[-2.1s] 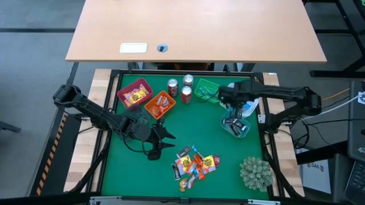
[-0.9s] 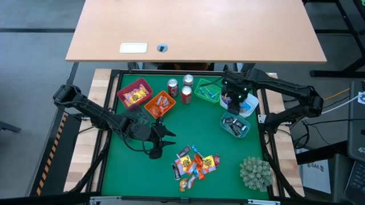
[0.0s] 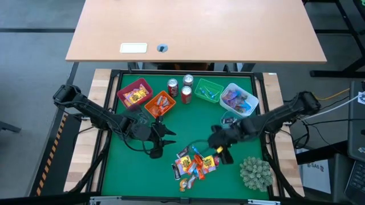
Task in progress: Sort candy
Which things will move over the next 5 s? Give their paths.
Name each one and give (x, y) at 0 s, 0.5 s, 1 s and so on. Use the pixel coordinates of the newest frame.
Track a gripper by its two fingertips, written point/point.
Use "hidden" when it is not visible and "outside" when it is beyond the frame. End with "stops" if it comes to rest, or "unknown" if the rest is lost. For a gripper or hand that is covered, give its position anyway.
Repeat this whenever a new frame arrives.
yellow and pink candy packet: (209, 163) hidden hidden hidden (193, 144) (182, 133) (177, 131) (176, 131) (175, 130) (169, 122) (147, 94)
robot's left gripper: (176, 135)/(176, 142) (176, 135)/(176, 142) (176, 135)/(176, 142) (176, 135)/(176, 142) (177, 134)/(177, 140) (176, 126)/(178, 131) (175, 126)/(177, 131) (175, 128)/(176, 130) (175, 130)/(175, 130) (169, 120)/(169, 120) (146, 97)/(146, 97)
robot's right gripper: (213, 156)/(210, 147) (210, 169)/(208, 161) (210, 166)/(209, 161) (210, 163)/(210, 162) (195, 139)/(195, 139) (183, 130)/(183, 130) (176, 129)/(176, 129) (177, 129)/(177, 129) (177, 133)/(177, 132) (180, 145)/(180, 137) (193, 152)/(193, 144)

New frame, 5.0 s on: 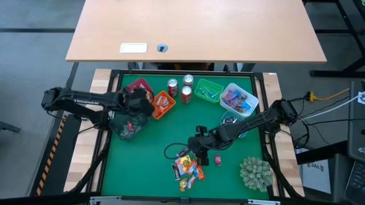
yellow and pink candy packet: (147, 94) hidden hidden hidden hidden hidden (139, 91) stops
orange wrapped candy: hidden hidden (199, 158) (198, 158) (197, 158) (191, 154) (176, 125) (165, 106) (163, 103) (162, 105) (161, 106)
robot's left gripper: (146, 97)/(146, 97) (137, 86)/(139, 87) (135, 84)/(138, 87) (136, 86)/(140, 88) (138, 87)/(141, 90) (145, 95)/(148, 97) (153, 111)/(155, 115) (154, 129)/(155, 132) (159, 141)/(159, 145) (167, 155)/(166, 159) (175, 161)/(174, 165)
robot's right gripper: (193, 152)/(193, 144) (199, 156)/(200, 149) (201, 161)/(203, 154) (200, 164)/(202, 157) (200, 162)/(201, 158) (199, 158)/(199, 156) (180, 129)/(181, 127) (167, 108)/(168, 106) (165, 103)/(166, 101) (165, 104)/(167, 97) (181, 99)/(183, 91)

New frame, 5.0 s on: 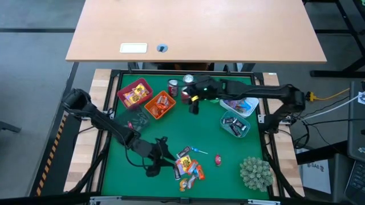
dark brown mini chocolate bar: (176, 171) (176, 171) (176, 171) (176, 171) (178, 171) (178, 169) (178, 167) (186, 153) (193, 138) (195, 135) (196, 135)
yellow and pink candy packet: (184, 164) (184, 164) (184, 164) (184, 164) (185, 162) (186, 159) (187, 158) stops
robot's left gripper: (175, 161)/(174, 165) (176, 167)/(174, 172) (178, 172)/(176, 176) (177, 170)/(175, 174) (176, 168)/(174, 172) (174, 166)/(172, 169) (174, 165)/(173, 167) (182, 156)/(182, 157) (192, 138)/(192, 139) (193, 135)/(193, 137) (193, 135)/(193, 137)
robot's right gripper: (181, 99)/(183, 91) (199, 108)/(200, 100) (201, 125)/(201, 116) (202, 133)/(201, 124) (202, 135)/(202, 126) (202, 135)/(202, 126) (202, 135)/(202, 126) (202, 136)/(202, 127) (197, 141)/(197, 132) (197, 141)/(197, 132) (197, 137)/(197, 135)

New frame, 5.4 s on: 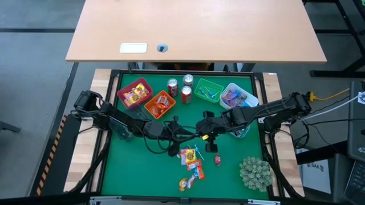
dark brown mini chocolate bar: (197, 134) (206, 132) hidden hidden hidden hidden (231, 122) stops
robot's left gripper: (193, 135)/(193, 138) (193, 134)/(193, 140) (193, 134)/(193, 140) (193, 134)/(193, 140) (193, 134)/(193, 140) (193, 134)/(193, 140) (193, 137)/(193, 142) (184, 139)/(183, 145) (175, 145)/(174, 151) (171, 143)/(170, 148) (164, 145)/(163, 150)
robot's right gripper: (199, 137)/(199, 135) (218, 131)/(218, 130) (234, 123)/(234, 122) (236, 124)/(235, 121) (236, 128)/(237, 122) (207, 143)/(209, 137) (199, 155)/(201, 148) stops

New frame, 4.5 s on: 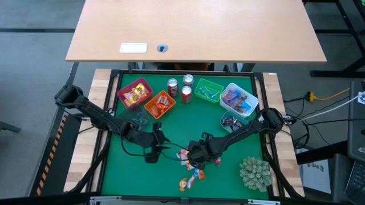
robot's left gripper: (171, 143)/(170, 148) (164, 145)/(163, 150) (163, 146)/(162, 152) (164, 147)/(163, 152) (167, 144)/(167, 150) (170, 143)/(170, 149) (174, 143)/(173, 149) (180, 145)/(179, 152) (186, 151)/(185, 157) (187, 155)/(185, 161) (184, 156)/(183, 161)
robot's right gripper: (198, 154)/(199, 149) (198, 153)/(200, 148) (199, 152)/(200, 149) (204, 138)/(204, 137) (213, 104)/(213, 104) (214, 91)/(215, 91) (214, 93)/(215, 91) (217, 95)/(219, 90) (214, 104)/(216, 98) (213, 123)/(213, 116) (213, 138)/(213, 131)

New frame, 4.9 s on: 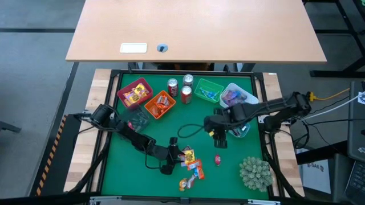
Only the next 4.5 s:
yellow and pink candy packet: (187, 157) (187, 156) (188, 151) (177, 125) (153, 97) (141, 91) (140, 91) (140, 91) (140, 91) hidden
robot's left gripper: (185, 156)/(184, 162) (183, 157)/(183, 158) (186, 155)/(186, 155) (175, 130)/(175, 130) (146, 96)/(146, 96) (134, 91)/(135, 91) (134, 91)/(137, 94) (134, 91)/(137, 94) (134, 91)/(137, 94) (143, 92)/(145, 95)
robot's right gripper: (213, 135)/(213, 128) (214, 143)/(214, 136) (215, 143)/(214, 136) (220, 147)/(221, 139) (221, 152)/(224, 146) (221, 158)/(225, 152) (218, 160)/(223, 157) (214, 161)/(219, 159) stops

